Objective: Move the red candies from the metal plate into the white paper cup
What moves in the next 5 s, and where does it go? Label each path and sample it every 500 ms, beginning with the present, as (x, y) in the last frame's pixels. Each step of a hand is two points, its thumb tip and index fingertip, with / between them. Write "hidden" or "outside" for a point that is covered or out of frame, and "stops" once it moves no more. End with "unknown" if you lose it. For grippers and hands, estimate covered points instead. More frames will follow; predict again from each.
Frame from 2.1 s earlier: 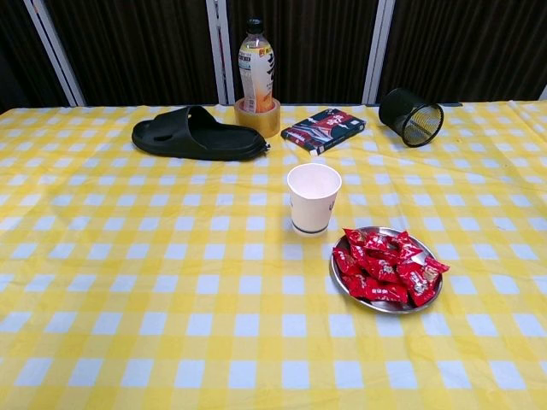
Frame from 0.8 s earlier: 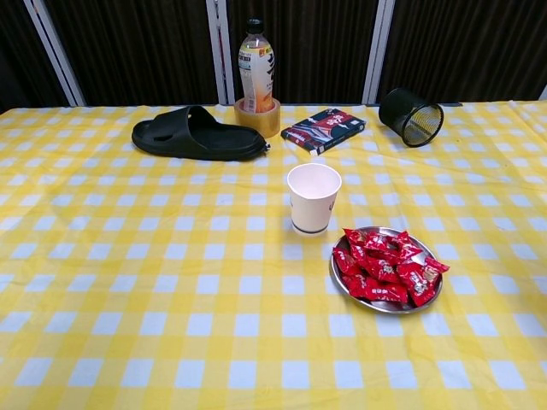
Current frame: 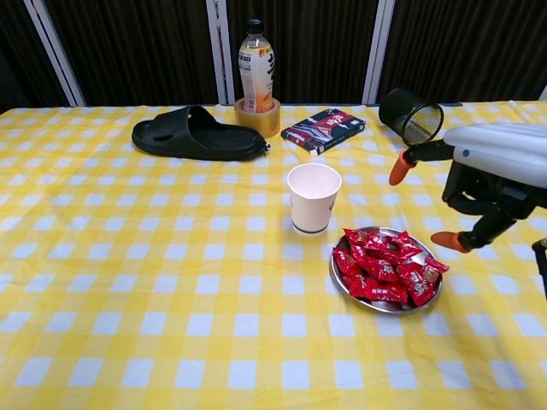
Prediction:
red wrapped candy: (381, 270) (381, 270) (381, 270) (382, 271) (386, 274) (385, 270) (391, 273) (377, 236) (343, 170) (322, 181) (313, 206)
five-fingered robot hand: (432, 238)/(392, 184) (405, 290)/(377, 251) (397, 291)/(376, 256) (389, 292)/(375, 262) (384, 290)/(381, 270) (387, 284)/(380, 260) (388, 282)/(390, 264) (371, 245)/(377, 229) (337, 177)/(344, 164) (323, 178)/(320, 165) (341, 190)/(329, 162)

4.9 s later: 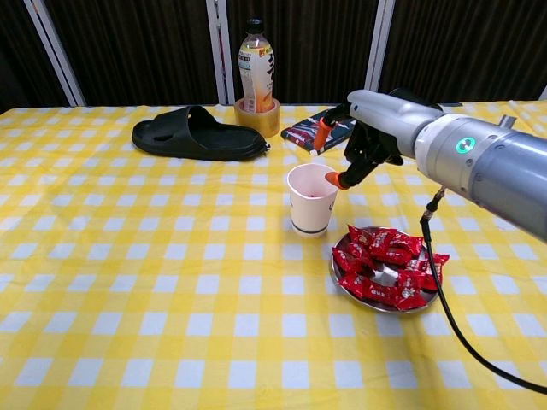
red wrapped candy: (410, 290) (410, 290) (410, 290) (409, 290) (405, 291) (397, 284) (394, 212) (345, 160) (324, 180) hidden hidden
five-fingered robot hand: (327, 176)/(317, 149) (398, 248)/(378, 212) (414, 293)/(390, 255) (420, 302)/(401, 267) (412, 303)/(402, 279) (399, 291)/(396, 274) (396, 218)/(394, 204) (347, 166)/(348, 154) (327, 184)/(323, 172) (349, 180)/(340, 162) (415, 245)/(397, 220)

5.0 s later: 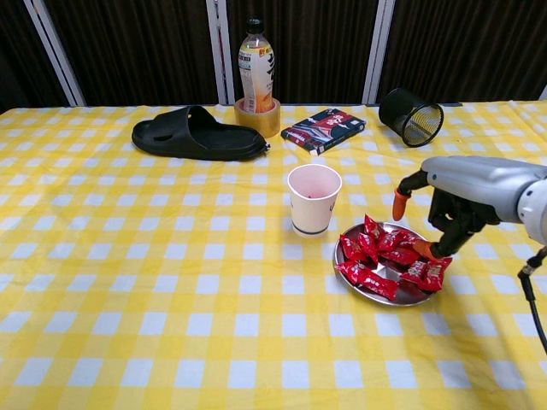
red wrapped candy: (435, 273) (435, 273) (432, 276) (420, 286) (419, 287) (420, 288) (420, 287) (417, 272) (389, 199) (338, 168) (320, 188)
red wrapped candy: (415, 272) (415, 272) (414, 272) (406, 272) (403, 273) (399, 276) (400, 279) stops
five-fingered robot hand: (415, 245)/(397, 220) (448, 286)/(423, 248) (452, 289)/(431, 257) (442, 295)/(427, 268) (431, 295)/(417, 269) (426, 301)/(411, 275) (422, 295)/(414, 279) (419, 277)/(413, 265) (389, 203)/(385, 193) (336, 173)/(334, 163) (330, 190)/(326, 178)

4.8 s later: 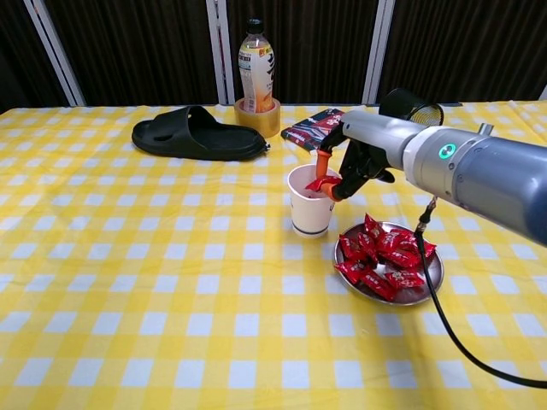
red wrapped candy: (324, 184) (313, 195) (308, 200) stops
red wrapped candy: (403, 279) (403, 279) (403, 279) (403, 279) (404, 280) (404, 282) (405, 282) (400, 244) (365, 188) (329, 187) (318, 194)
red wrapped candy: (419, 247) (419, 247) (419, 247) (419, 247) (419, 247) (421, 248) hidden hidden (428, 255) stops
five-fingered robot hand: (322, 187)/(320, 179) (342, 195)/(334, 176) (379, 234)/(365, 206) (407, 280)/(390, 248) (404, 294)/(391, 265) (399, 296)/(391, 274) (393, 291)/(393, 275) (388, 252)/(388, 237) (354, 197)/(355, 183) (323, 186)/(321, 174) (322, 187)/(316, 172)

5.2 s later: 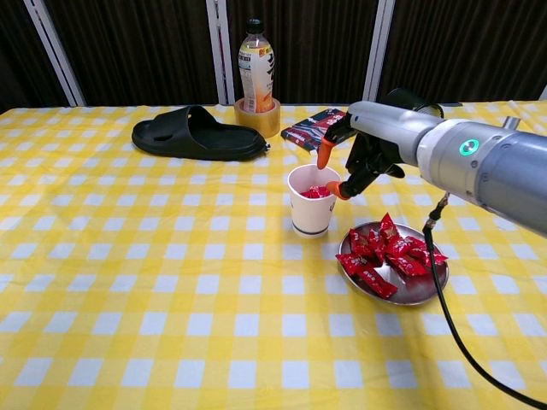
red wrapped candy: (428, 255) (428, 255) (428, 255) (428, 255) (428, 257) (429, 260) (423, 244) (392, 188) (345, 155) (327, 176) (323, 196)
five-fingered robot hand: (327, 185)/(320, 168) (394, 240)/(379, 213) (426, 268)/(412, 233) (432, 272)/(421, 239) (426, 271)/(418, 242) (423, 271)/(421, 252) (416, 250)/(416, 238) (384, 193)/(385, 182) (339, 160)/(339, 150) (323, 176)/(322, 167) (336, 189)/(329, 175)

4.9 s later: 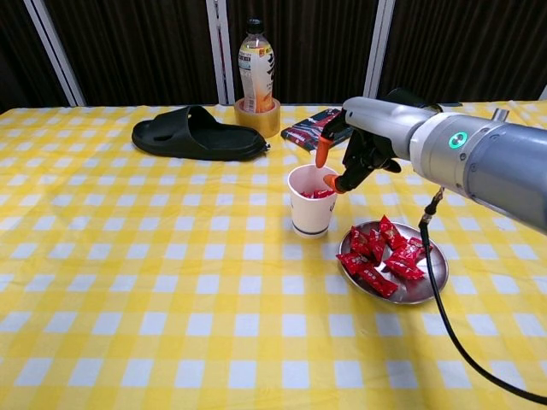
red wrapped candy: (403, 268) (403, 268) (403, 267) (401, 266) (405, 273) (410, 269) (410, 261) (407, 233) (378, 194) (347, 176) (331, 188)
five-fingered robot hand: (325, 178)/(320, 167) (380, 232)/(368, 206) (391, 271)/(378, 239) (396, 281)/(385, 247) (396, 280)/(394, 263) (399, 269)/(400, 262) (399, 260)/(402, 254) (394, 230)/(396, 225) (361, 188)/(364, 184) (329, 169)/(333, 165) (317, 179)/(318, 173)

